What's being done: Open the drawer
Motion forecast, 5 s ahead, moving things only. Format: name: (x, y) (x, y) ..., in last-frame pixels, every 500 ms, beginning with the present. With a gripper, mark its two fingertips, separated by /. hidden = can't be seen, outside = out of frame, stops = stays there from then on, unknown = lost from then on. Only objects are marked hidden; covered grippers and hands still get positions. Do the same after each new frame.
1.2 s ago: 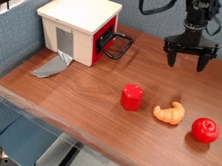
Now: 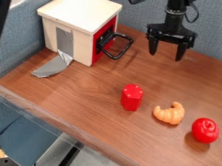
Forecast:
wooden drawer with red front: (106, 40) (106, 40) (106, 40) (106, 40) (106, 40) (106, 40) (106, 40) (106, 40) (109, 41) (115, 43) (119, 45)
black robot gripper: (152, 55)/(177, 61) (143, 54)/(166, 62) (133, 51)/(155, 62) (128, 47)/(149, 59) (120, 45)/(140, 57) (117, 48)/(134, 58) (116, 55)/(128, 63) (117, 58)/(125, 63) (126, 62)/(132, 65) (140, 65)/(146, 69) (149, 66)/(156, 69)

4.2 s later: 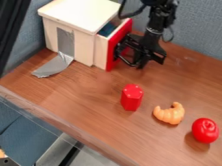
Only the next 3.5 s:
wooden drawer with red front: (112, 42) (116, 44) (120, 45) (122, 46) (123, 47) (128, 49) (129, 49) (129, 50)
black robot gripper: (135, 65)/(140, 69) (144, 65)/(150, 69) (153, 66)/(160, 69) (157, 65)/(165, 68) (158, 66)/(166, 69) (165, 71)/(173, 75) (165, 73)/(181, 77) (163, 72)/(188, 78)

